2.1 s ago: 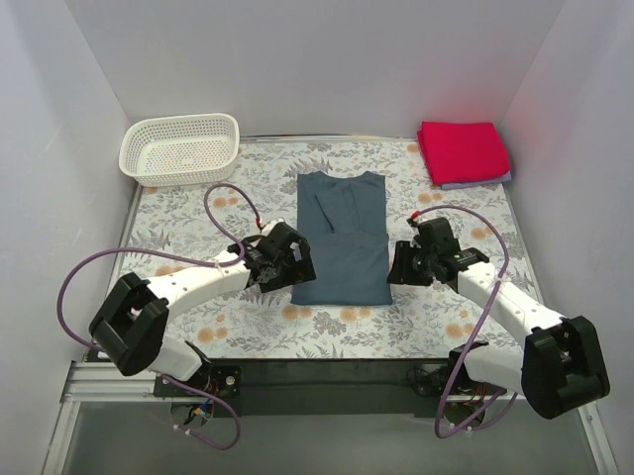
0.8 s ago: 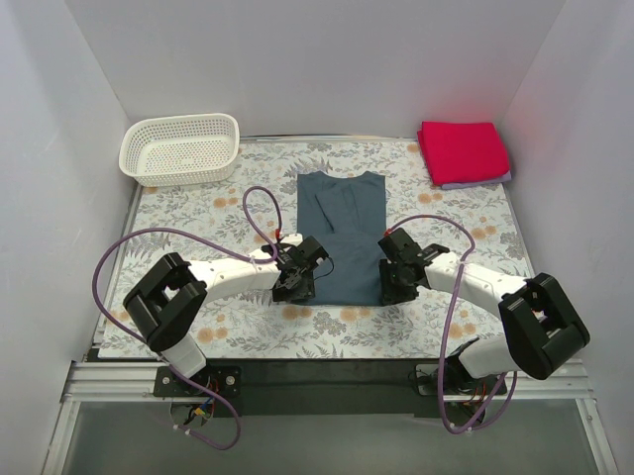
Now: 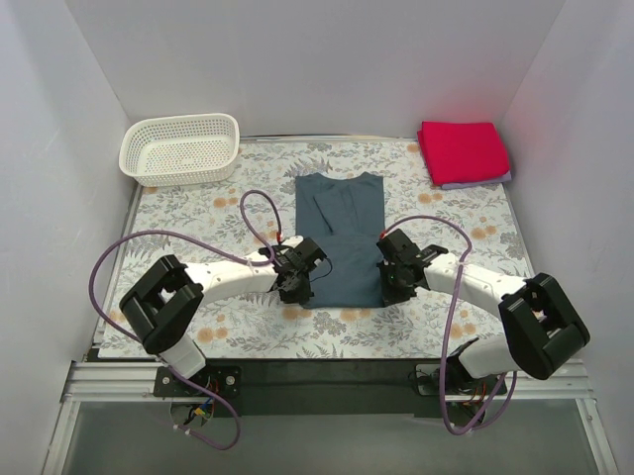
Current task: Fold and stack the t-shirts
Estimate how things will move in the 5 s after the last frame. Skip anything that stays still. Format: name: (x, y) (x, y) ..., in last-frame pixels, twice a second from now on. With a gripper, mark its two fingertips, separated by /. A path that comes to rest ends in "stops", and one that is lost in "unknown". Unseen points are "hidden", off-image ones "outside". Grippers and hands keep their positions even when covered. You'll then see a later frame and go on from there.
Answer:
blue-grey t-shirt: (341, 241) (335, 253) (330, 260) (329, 252) (328, 250) (327, 249) (326, 249) (325, 247) (322, 244) stops
robot's left gripper: (305, 301)/(306, 300) (296, 350)/(297, 349) (291, 285)/(292, 284) (285, 249)/(285, 248) (282, 240)/(283, 239) (284, 237)/(284, 236) (281, 236)/(282, 234) (270, 239)/(278, 219) (286, 236)/(289, 229) (280, 226)/(285, 215) (279, 205)/(285, 192)
robot's right gripper: (386, 302)/(386, 302) (395, 340)/(395, 340) (383, 265)/(383, 265) (371, 221)/(371, 221) (362, 208)/(362, 208) (363, 212)/(363, 212) (359, 212)/(361, 212) (358, 199)/(368, 196) (350, 220)/(358, 217) (344, 228)/(351, 226) (330, 193)/(337, 193)

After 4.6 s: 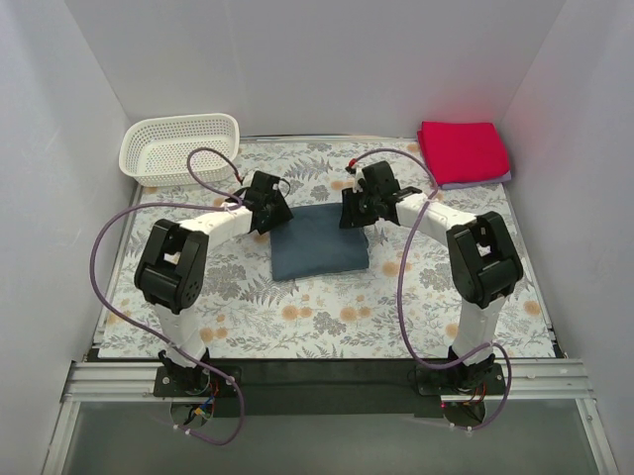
robot's left gripper: (280, 224)/(287, 211) (279, 212)/(284, 199) (285, 212)/(292, 197) (291, 240)/(298, 222) (284, 272)/(289, 257) (273, 268)/(280, 248) (250, 266)/(261, 239) (241, 259)/(254, 233) (241, 259)/(255, 234) (248, 262)/(263, 237) (308, 261)/(336, 249)
robot's right gripper: (341, 223)/(349, 222) (331, 194)/(338, 194) (354, 205)/(359, 207) (339, 222)/(344, 223) (358, 247)/(362, 248) (310, 246)/(313, 246) (309, 260)/(312, 262) (342, 264)/(345, 265) (358, 252)/(361, 253) (366, 257)/(370, 259) (398, 229)/(412, 230)

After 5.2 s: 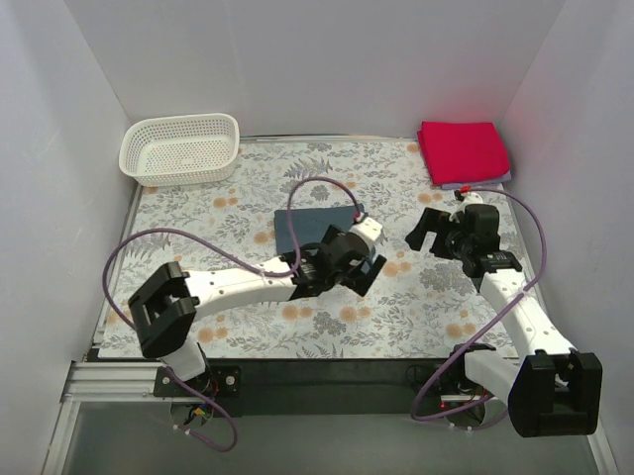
blue-grey t-shirt: (323, 242) (323, 242) (323, 242) (322, 242) (322, 242) (326, 239) (346, 221) (366, 203) (397, 172) (422, 153) (440, 145)
robot's left gripper: (341, 269)/(373, 269) (356, 281)/(377, 288) (367, 279)/(369, 280) (364, 276)/(364, 276) (364, 271)/(364, 271) (368, 269)/(368, 269) (356, 264)/(378, 260) (266, 206)/(286, 184) (233, 217)/(256, 195) (228, 222)/(251, 201) (229, 224)/(252, 204)
robot's right gripper: (409, 236)/(438, 243) (420, 254)/(449, 265) (415, 260)/(442, 271) (397, 253)/(417, 265) (358, 232)/(373, 246) (340, 237)/(350, 246) (345, 241)/(346, 241) (384, 197)/(385, 197) (433, 149)/(434, 149) (446, 135)/(447, 135) (469, 122)/(470, 121)

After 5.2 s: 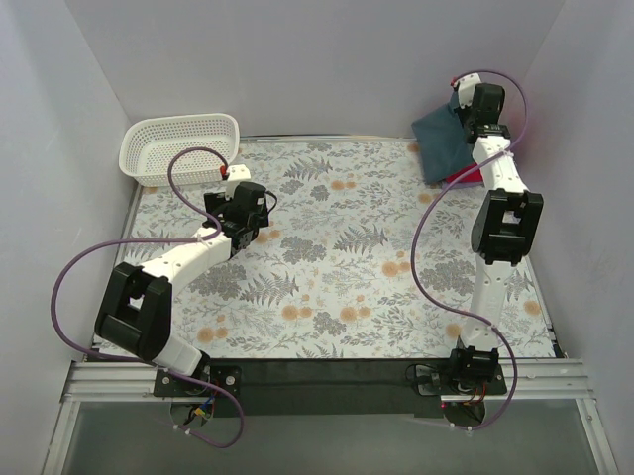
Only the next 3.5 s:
blue-grey t-shirt: (447, 142) (455, 146) (463, 148) stops
robot's left gripper: (229, 225)/(253, 205) (231, 227)/(254, 207) (232, 227)/(256, 208) (218, 202)/(240, 178) (187, 202)/(200, 175) (182, 233)/(191, 212) (190, 239)/(205, 219) (188, 240)/(205, 220)
robot's right gripper: (480, 121)/(481, 121) (484, 137)/(485, 137) (487, 136)/(515, 127) (479, 92)/(521, 86) (476, 159)/(525, 165) (475, 224)/(520, 231) (462, 242)/(505, 247) (452, 240)/(493, 243)

